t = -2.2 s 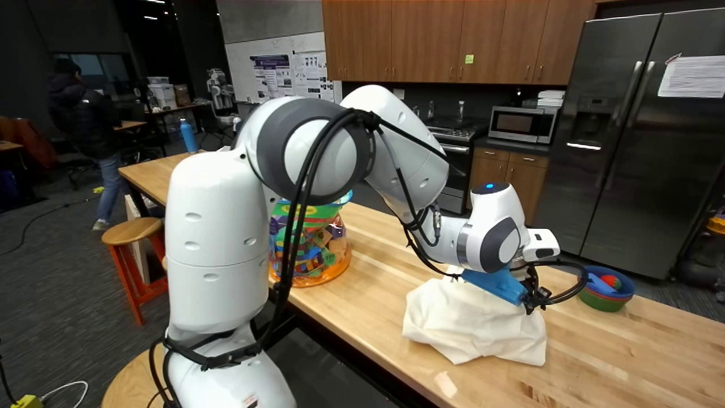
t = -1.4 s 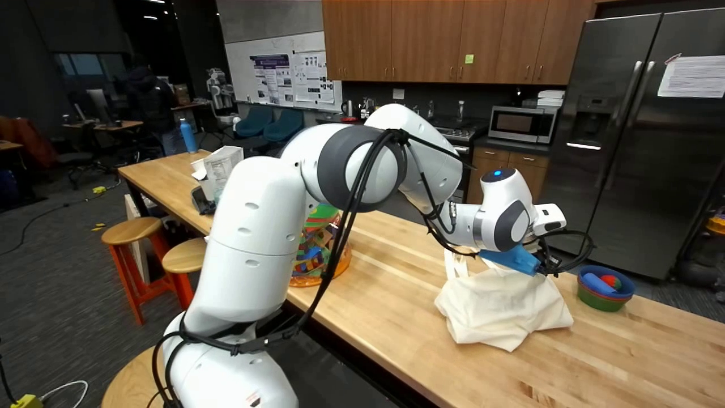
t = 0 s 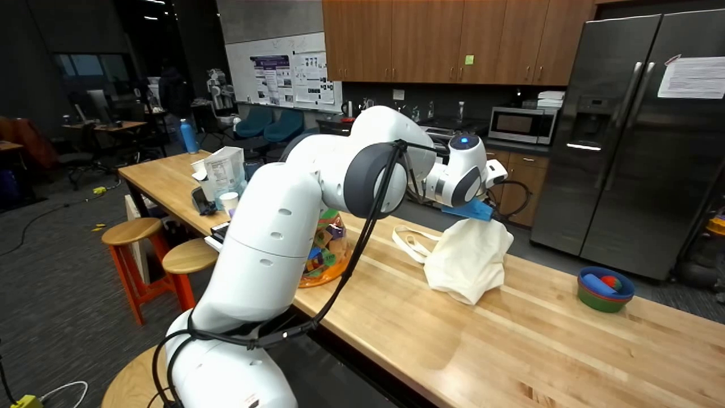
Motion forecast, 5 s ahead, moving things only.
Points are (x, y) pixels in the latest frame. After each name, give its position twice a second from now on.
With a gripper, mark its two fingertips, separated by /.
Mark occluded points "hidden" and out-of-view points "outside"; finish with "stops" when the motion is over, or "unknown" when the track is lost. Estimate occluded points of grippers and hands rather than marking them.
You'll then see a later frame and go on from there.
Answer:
cream cloth tote bag: (466, 258) (451, 252) (437, 245) (422, 238) (414, 232) (410, 232) (404, 244) (390, 263) (383, 276) (374, 285) (375, 294)
gripper: (480, 216)/(479, 216) (460, 209)/(459, 209) (446, 205)/(445, 205) (429, 197)/(428, 197) (425, 188)/(424, 188) (425, 187)/(424, 187) (416, 200)/(414, 200) (404, 222)/(402, 222) (406, 240)/(405, 240) (404, 253)/(403, 253) (415, 271)/(413, 271)

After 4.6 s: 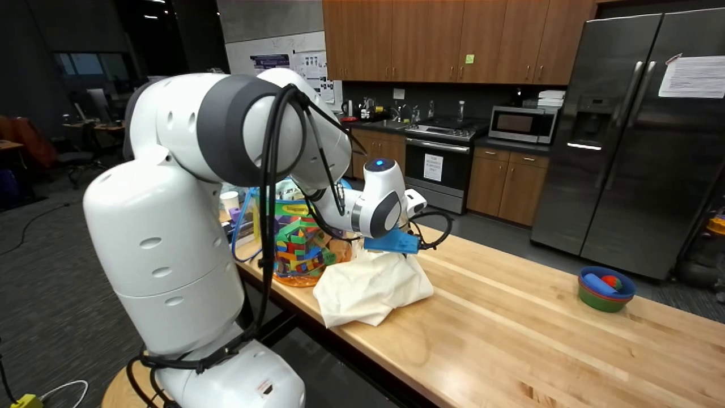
cream cloth tote bag: (372, 287) (379, 295) (398, 304) (425, 321) (456, 334) (485, 340) (510, 335) (534, 329) (533, 311) (519, 287) (503, 264)
gripper: (405, 256)/(403, 256) (419, 275)/(417, 275) (445, 293)/(444, 292) (479, 311)/(477, 311) (514, 329)/(512, 328) (546, 342)/(544, 341) (581, 338)/(578, 337) (584, 299)/(582, 298) (570, 263)/(568, 263) (546, 232)/(545, 232) (520, 217)/(519, 217)

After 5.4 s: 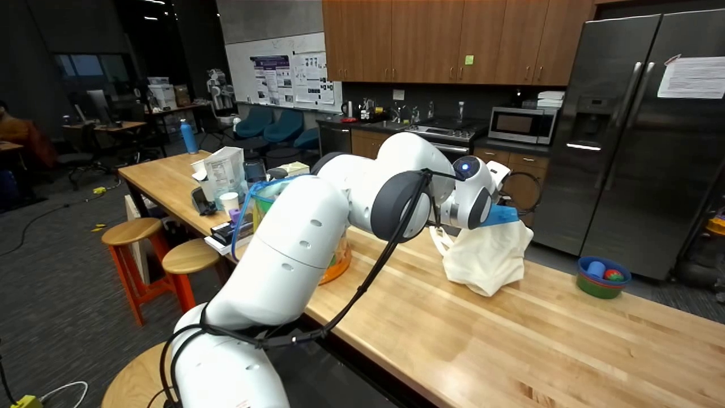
cream cloth tote bag: (486, 255) (462, 243) (439, 235) (424, 235) (412, 236) (414, 248) (412, 262) (401, 276) (391, 287) (386, 300) (397, 315)
gripper: (497, 209)/(496, 209) (470, 197)/(468, 198) (442, 190)/(441, 190) (417, 186)/(416, 187) (398, 196)/(397, 196) (402, 213)/(401, 213) (393, 225)/(392, 225) (380, 236)/(379, 235) (366, 245)/(364, 245) (355, 259)/(354, 258) (361, 274)/(359, 274)

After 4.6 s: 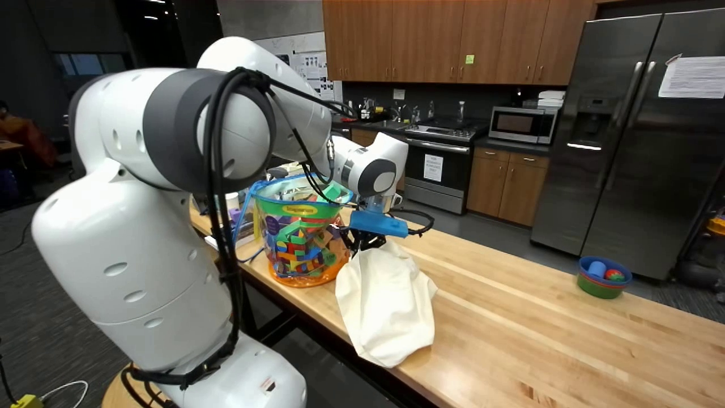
cream cloth tote bag: (385, 303) (400, 319) (424, 334) (450, 349) (472, 357) (491, 361) (505, 357) (512, 342) (510, 315) (505, 290) (491, 271)
gripper: (355, 262)/(354, 262) (364, 277)/(363, 276) (388, 291)/(386, 290) (410, 303)/(408, 302) (433, 313)/(431, 313) (456, 318)/(454, 317) (479, 313)/(477, 313) (502, 294)/(500, 294) (507, 270)/(506, 270) (501, 244)/(500, 244) (488, 224)/(487, 225)

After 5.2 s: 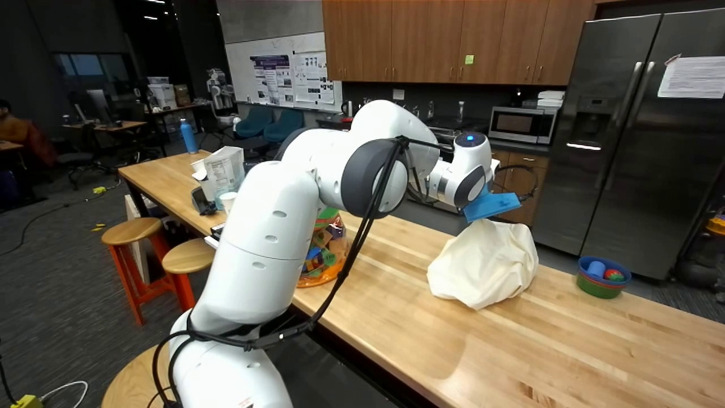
cream cloth tote bag: (485, 265) (465, 252) (442, 243) (427, 239) (414, 237) (420, 251) (419, 262) (406, 269) (405, 283) (412, 296) (422, 308)
gripper: (481, 220)/(480, 220) (458, 210)/(457, 210) (433, 202)/(432, 202) (414, 197)/(413, 197) (401, 199)/(400, 199) (398, 217)/(397, 217) (394, 227)/(392, 227) (381, 232)/(380, 232) (375, 244)/(374, 244) (378, 255)/(376, 255) (386, 265)/(384, 265)

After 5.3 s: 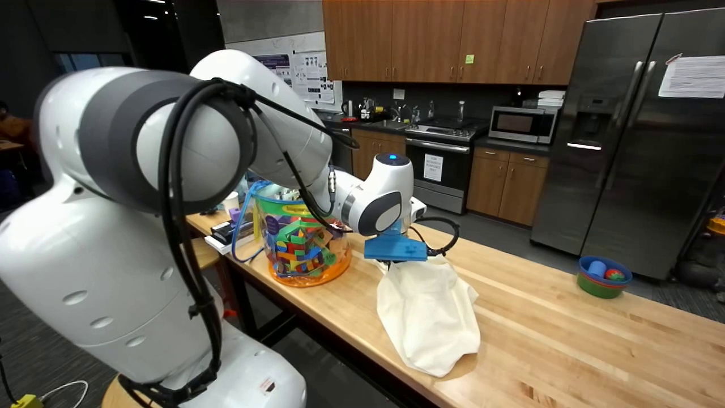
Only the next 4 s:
cream cloth tote bag: (427, 314) (444, 322) (459, 322) (478, 324) (496, 325) (499, 312) (494, 290) (474, 268) (463, 259)
gripper: (392, 270)/(390, 270) (411, 274)/(410, 273) (431, 270)/(430, 270) (453, 273)/(451, 272) (482, 276)/(480, 276) (494, 263)/(493, 263) (489, 244)/(488, 244) (472, 223)/(471, 223) (461, 215)/(459, 215)

